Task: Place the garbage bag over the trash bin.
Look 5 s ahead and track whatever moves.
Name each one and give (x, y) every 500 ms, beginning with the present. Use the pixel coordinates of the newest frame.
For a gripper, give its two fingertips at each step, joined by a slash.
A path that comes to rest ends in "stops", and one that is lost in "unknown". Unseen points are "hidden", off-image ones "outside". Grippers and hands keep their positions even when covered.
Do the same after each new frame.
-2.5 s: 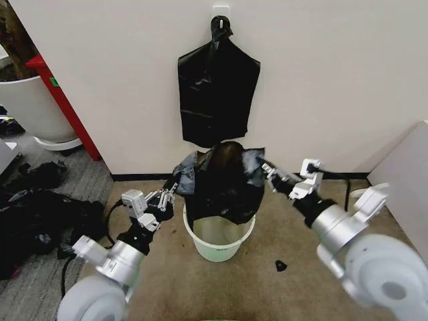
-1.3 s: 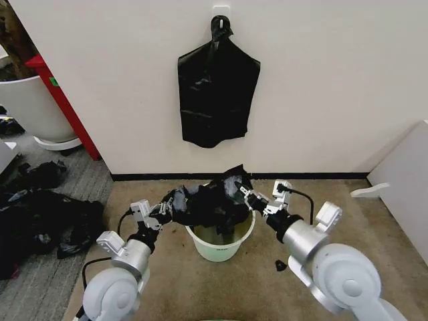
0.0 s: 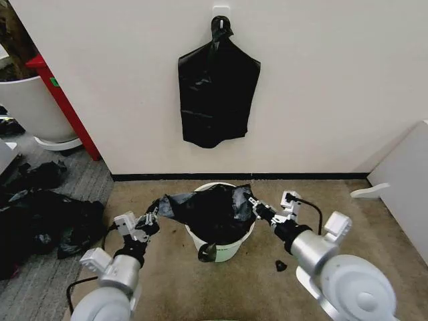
black garbage bag: (214, 215) (213, 219) (211, 227) (211, 234) (205, 234) (209, 237) (210, 235) stops
robot's left gripper: (156, 202)/(156, 202) (150, 208)/(150, 208) (157, 232)/(158, 232) (159, 241)/(159, 241) (148, 232)/(148, 232) (154, 242)/(154, 242) (156, 240)/(156, 240) (156, 230)/(157, 230) (156, 234)/(156, 234) (143, 230)/(157, 229) (138, 225)/(167, 226)
robot's right gripper: (248, 194)/(248, 194) (277, 219)/(276, 219) (265, 235)/(265, 235) (263, 251)/(263, 251) (249, 261)/(249, 261) (259, 263)/(259, 263) (270, 254)/(270, 254) (269, 234)/(269, 234) (273, 238)/(271, 238) (290, 237)/(272, 231) (282, 219)/(252, 219)

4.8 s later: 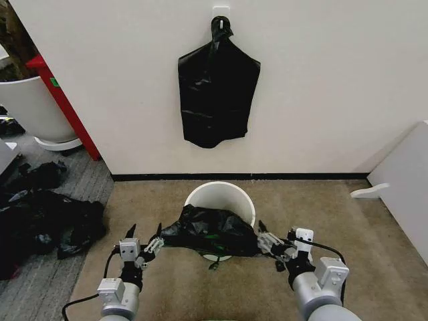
robot's left gripper: (135, 226)/(160, 225) (141, 227)/(170, 230) (144, 220)/(173, 226) (148, 218)/(177, 225) (149, 218)/(178, 224) (144, 215)/(172, 217) (133, 216)/(162, 214) (101, 206)/(134, 209) (101, 203)/(134, 207) (103, 201)/(136, 205) (110, 203)/(142, 206)
robot's right gripper: (289, 226)/(261, 221) (263, 220)/(235, 228) (258, 227)/(231, 238) (268, 219)/(243, 227) (268, 221)/(241, 227) (271, 201)/(242, 205) (252, 157)/(233, 167) (234, 158)/(220, 169) (229, 170)/(215, 184) (234, 180)/(225, 196) (229, 180)/(219, 195)

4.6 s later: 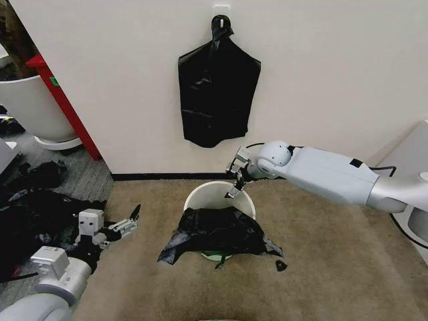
black garbage bag: (218, 235) (218, 235) (217, 234) (210, 226) (202, 211) (202, 207) (207, 214) (211, 221) (211, 223) stops
pale green trash bin: (219, 221) (219, 221) (218, 220) (216, 213) (215, 198) (219, 197) (224, 208) (228, 217) (228, 220) stops
robot's left gripper: (106, 202)/(138, 206) (109, 203)/(141, 206) (110, 202)/(142, 205) (110, 201)/(142, 204) (107, 200)/(139, 202) (107, 201)/(139, 202) (113, 203)/(144, 203) (114, 203)/(146, 203) stops
robot's right gripper: (235, 179)/(225, 195) (228, 182)/(220, 196) (224, 190)/(222, 194) (222, 189)/(222, 190) (230, 182)/(230, 182) (250, 179)/(250, 179) (259, 205)/(259, 205) (256, 216)/(256, 216) (255, 222)/(255, 221) (258, 223)/(253, 221) (273, 218)/(253, 211)

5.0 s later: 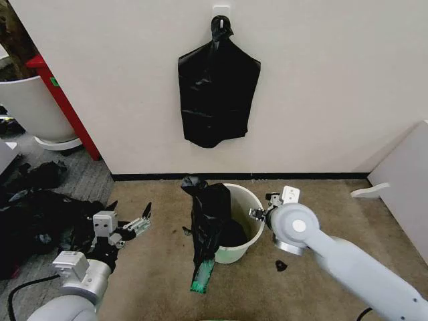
robot's left gripper: (116, 203)/(148, 204) (116, 206)/(147, 207) (106, 207)/(138, 207) (105, 207)/(137, 207) (109, 207)/(141, 207) (126, 207)/(157, 209) (144, 201)/(172, 204) (151, 197)/(179, 199) (161, 200)/(188, 203) (178, 201)/(204, 204) (182, 202)/(207, 205)
robot's right gripper: (273, 218)/(253, 211) (259, 192)/(232, 191) (215, 193)/(186, 197) (212, 205)/(189, 209) (211, 207)/(203, 209) (217, 205)/(217, 205) (220, 201)/(220, 201) (210, 201)/(210, 201) (220, 198)/(220, 198) (229, 198)/(229, 198) (233, 197)/(233, 197)

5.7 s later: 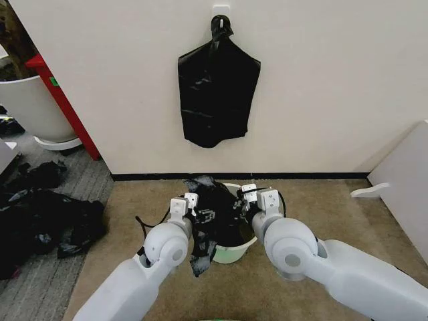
black garbage bag: (215, 219) (215, 219) (215, 220) (216, 220) (217, 221) (216, 215) (210, 198) (205, 181) (212, 182) stops
pale green trash bin: (227, 223) (227, 223) (227, 223) (227, 223) (228, 223) (228, 217) (221, 199) (210, 180) (210, 181) (214, 182) (216, 182)
robot's left gripper: (187, 205)/(212, 208) (187, 207)/(211, 208) (191, 212)/(207, 212) (198, 215)/(202, 215) (199, 217)/(200, 217) (200, 210)/(200, 210) (191, 182)/(192, 182) (173, 165)/(173, 165) (174, 167)/(174, 167) (177, 167)/(177, 167) (179, 165)/(179, 165)
robot's right gripper: (235, 198)/(235, 198) (235, 199)/(235, 199) (237, 199)/(237, 199) (238, 199)/(238, 199) (243, 200)/(243, 200) (244, 196)/(244, 196) (249, 178)/(249, 178) (257, 169)/(257, 169) (272, 166)/(272, 166) (268, 172)/(268, 172) (264, 176)/(264, 176)

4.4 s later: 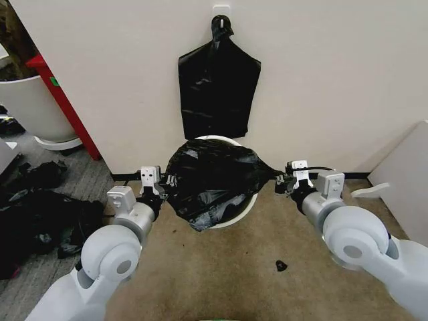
black garbage bag: (216, 182) (215, 182) (214, 182) (211, 186) (210, 191) (211, 192) (212, 193) (216, 195) (223, 198) (230, 202) (235, 204)
pale green trash bin: (213, 182) (217, 182) (213, 182) (210, 186) (209, 191) (210, 192) (212, 193) (214, 196) (216, 200) (221, 202) (225, 202)
robot's left gripper: (176, 167)/(176, 167) (179, 166)/(179, 166) (178, 168)/(179, 167) (174, 175)/(174, 175) (177, 172)/(177, 172) (178, 172)/(178, 172) (180, 171)/(180, 171) (181, 172)/(181, 172) (184, 176)/(185, 176) (188, 177)/(188, 177) (191, 174)/(191, 174)
robot's right gripper: (271, 171)/(271, 171) (264, 175)/(264, 175) (269, 174)/(260, 176) (283, 165)/(260, 169) (243, 149)/(218, 169) (226, 157)/(207, 172) (228, 165)/(215, 175) (225, 168)/(223, 170) (235, 156)/(233, 157) (249, 152)/(249, 152) (256, 157)/(256, 157)

